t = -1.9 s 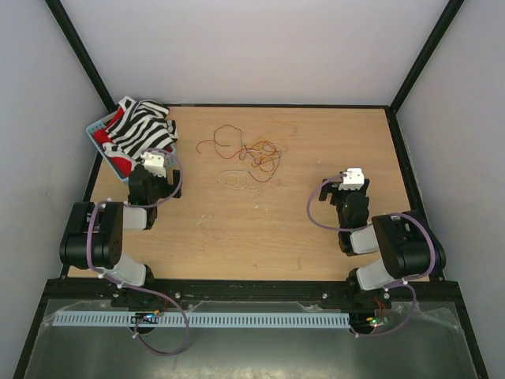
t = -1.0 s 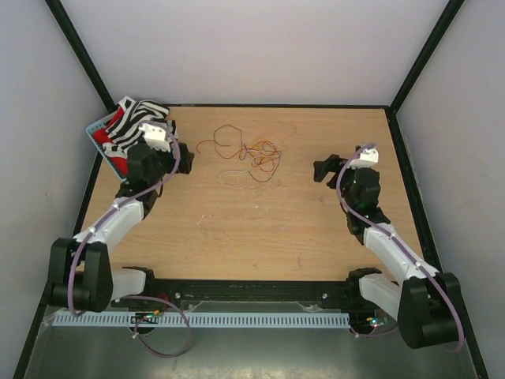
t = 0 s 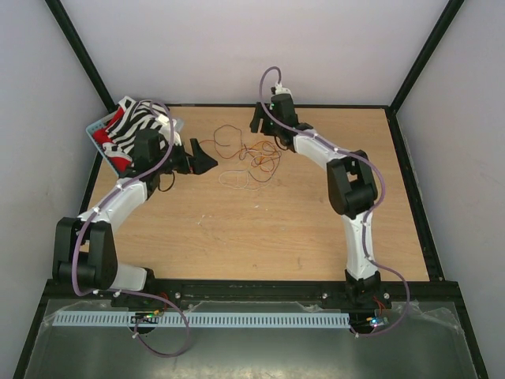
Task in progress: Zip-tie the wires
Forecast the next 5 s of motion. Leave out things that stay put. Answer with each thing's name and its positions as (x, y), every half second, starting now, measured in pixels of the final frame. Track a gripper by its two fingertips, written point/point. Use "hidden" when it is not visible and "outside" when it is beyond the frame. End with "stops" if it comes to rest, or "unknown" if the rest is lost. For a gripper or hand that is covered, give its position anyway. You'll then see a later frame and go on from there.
red wire: (249, 153) (249, 153) (252, 148) (255, 145) stops
pale orange wire: (262, 152) (261, 152) (265, 114) (270, 85) (267, 86) (273, 107) (274, 111) (274, 112) (263, 120) (246, 135) (230, 143)
white wire: (245, 172) (245, 172) (253, 169) stops
robot's left gripper: (198, 160)/(216, 162) (198, 159)/(217, 162) (190, 133)/(210, 138) (196, 122)/(214, 130) (236, 124)/(250, 152) (265, 121)/(278, 153) (274, 129)/(275, 130) (267, 133)/(269, 137) (261, 124)/(273, 146) (267, 135)/(267, 136) (201, 118)/(202, 119)
robot's right gripper: (252, 125)/(270, 127) (260, 132)/(260, 132) (269, 85)/(269, 85) (274, 43)/(274, 43) (271, 67)/(271, 67) (273, 85)/(273, 85) (273, 91)/(273, 91) (273, 90)/(273, 90) (270, 92)/(270, 92) (270, 93)/(270, 93) (266, 104)/(283, 101)

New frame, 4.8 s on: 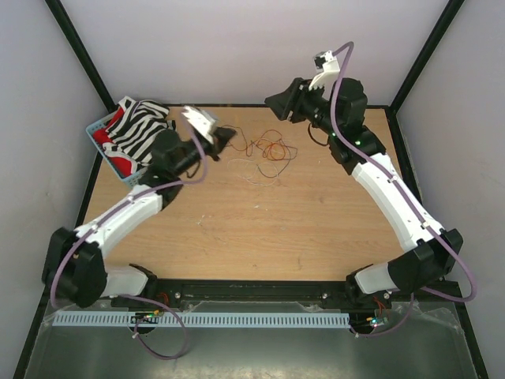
pale orange wire: (235, 144) (219, 141) (204, 137) (197, 137) (200, 126) (199, 96) (211, 87) (270, 144) (290, 187) (284, 198) (278, 209)
robot's left gripper: (234, 130)/(235, 130) (185, 120)/(186, 121) (184, 122)/(185, 123) (180, 125)/(181, 125) (171, 129)/(172, 130) (168, 133)/(169, 134) (171, 135)/(172, 135) (196, 166)/(197, 166) (205, 202)/(206, 202) (201, 211)/(201, 210) (199, 213)/(200, 213)
robot's right gripper: (266, 99)/(279, 97) (261, 116)/(278, 114) (239, 146)/(258, 139) (228, 155)/(242, 146) (235, 140)/(235, 140) (243, 68)/(243, 68) (269, 50)/(269, 50) (346, 140)/(346, 140) (356, 184)/(356, 184) (338, 201)/(338, 201) (327, 210)/(341, 201)

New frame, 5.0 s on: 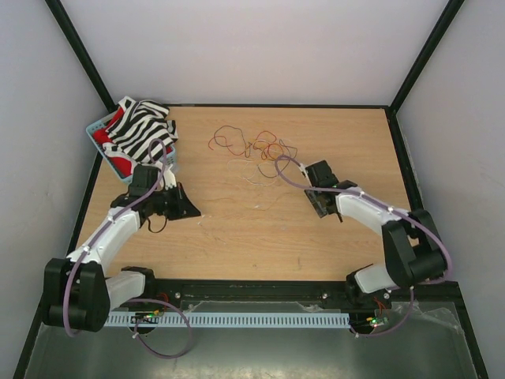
red wire: (254, 146) (254, 146) (254, 146) (254, 146) (254, 146) (255, 142) (266, 112) (270, 83) (265, 76) (273, 106) (277, 125)
pale orange wire: (278, 209) (280, 215) (282, 220) stops
robot's left gripper: (199, 213)/(200, 213) (194, 217)/(195, 217) (178, 226)/(196, 218) (169, 204)/(190, 196) (176, 181)/(196, 182) (179, 181)/(197, 184) (180, 168)/(196, 170) (177, 128)/(197, 136) (184, 124)/(202, 130) (217, 143)/(232, 156) (243, 147)/(259, 162)
robot's right gripper: (326, 209)/(341, 201) (318, 193)/(339, 183) (309, 190)/(332, 181) (292, 166)/(316, 159) (262, 148)/(280, 145) (259, 153)/(268, 152) (267, 134)/(267, 134) (275, 36)/(275, 36) (269, 51)/(269, 51) (282, 73)/(282, 73) (284, 97)/(284, 97)

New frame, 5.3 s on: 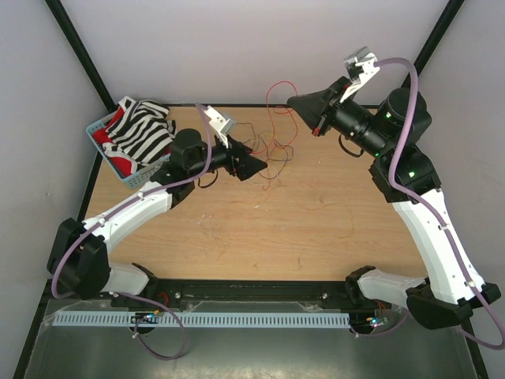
red wire: (278, 131) (280, 138) (283, 140) (292, 144) (295, 145) (285, 148) (308, 147) (316, 164) (301, 196) (290, 210) (285, 214)
robot's left gripper: (252, 149)/(266, 163) (258, 143)/(268, 154) (267, 146)/(269, 148) (262, 149)/(263, 151) (257, 151)/(271, 169) (274, 155)/(277, 158) (270, 158)/(270, 158) (277, 177)/(277, 177) (233, 201)/(234, 201) (222, 222)/(223, 222) (217, 232)/(217, 231)
robot's right gripper: (290, 98)/(290, 98) (291, 106)/(291, 106) (291, 109)/(291, 109) (309, 114)/(309, 114) (303, 118)/(303, 118) (298, 123)/(298, 123) (321, 120)/(321, 120) (373, 138)/(373, 138) (327, 187)/(327, 187) (306, 206)/(306, 206) (294, 205)/(310, 198)

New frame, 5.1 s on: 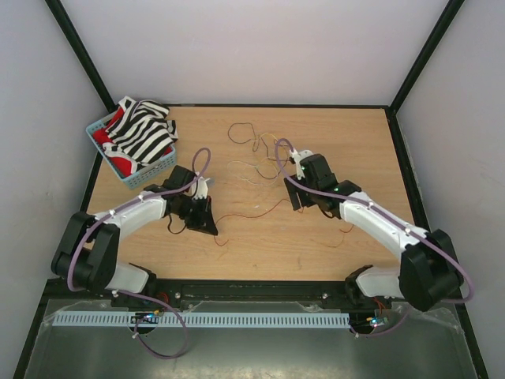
yellow wire: (274, 148) (274, 148) (274, 148) (274, 148) (274, 147) (275, 145) (286, 101) (291, 97) (291, 120) (286, 151) (282, 157)
robot's left gripper: (216, 233)/(217, 233) (208, 233)/(218, 232) (198, 186)/(219, 190) (185, 174)/(206, 180) (188, 178)/(208, 183) (189, 178)/(209, 183) (194, 141)/(213, 147) (202, 114)/(217, 120) (223, 111)/(229, 119) (233, 111)/(239, 143) (264, 125)/(265, 143)
robot's right gripper: (292, 200)/(311, 193) (292, 188)/(314, 179) (278, 166)/(300, 158) (274, 142)/(292, 135) (272, 137)/(282, 132) (279, 130)/(279, 130) (291, 68)/(291, 68) (303, 33)/(303, 33) (289, 92)/(289, 92) (287, 121)/(287, 121) (282, 135)/(282, 135)

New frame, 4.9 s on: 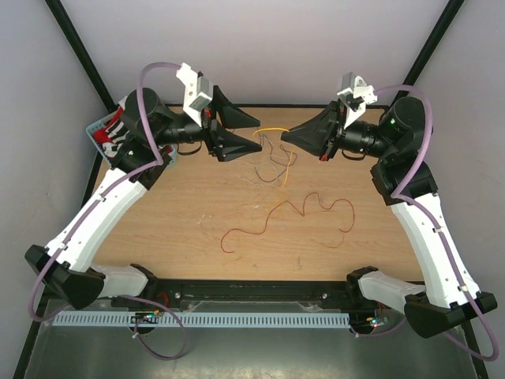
yellow wire: (282, 156) (282, 160) (268, 140) (255, 133) (253, 133) (248, 133) (235, 153) (235, 157) (236, 159) (248, 173) (267, 203)
robot's left gripper: (261, 123)/(262, 146) (273, 131)/(273, 132) (249, 108)/(249, 109) (239, 107)/(239, 108) (238, 108)/(239, 109) (229, 108)/(230, 109) (207, 136)/(207, 136) (204, 139)/(205, 139) (202, 140)/(202, 140) (202, 179)/(202, 179) (215, 221)/(215, 221)
robot's right gripper: (283, 133)/(283, 133) (280, 139)/(280, 138) (280, 168)/(293, 148) (272, 193)/(288, 179) (269, 189)/(284, 175) (270, 177)/(270, 177) (283, 165)/(283, 165) (291, 184)/(291, 184) (299, 180)/(299, 180) (335, 153)/(335, 153) (360, 183)/(360, 183)

